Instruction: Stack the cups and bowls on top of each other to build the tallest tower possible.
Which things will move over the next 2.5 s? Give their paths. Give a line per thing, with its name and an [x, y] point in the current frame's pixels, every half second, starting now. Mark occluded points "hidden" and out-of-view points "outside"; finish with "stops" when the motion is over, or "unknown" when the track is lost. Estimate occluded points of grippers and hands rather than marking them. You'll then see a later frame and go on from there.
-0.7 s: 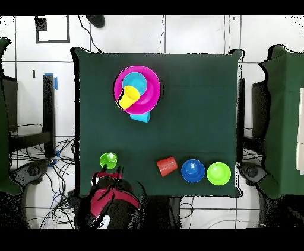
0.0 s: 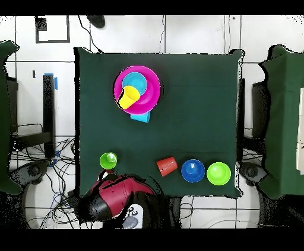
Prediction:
white sign board: hidden hidden hidden [151, 17] [166, 20] [176, 19]

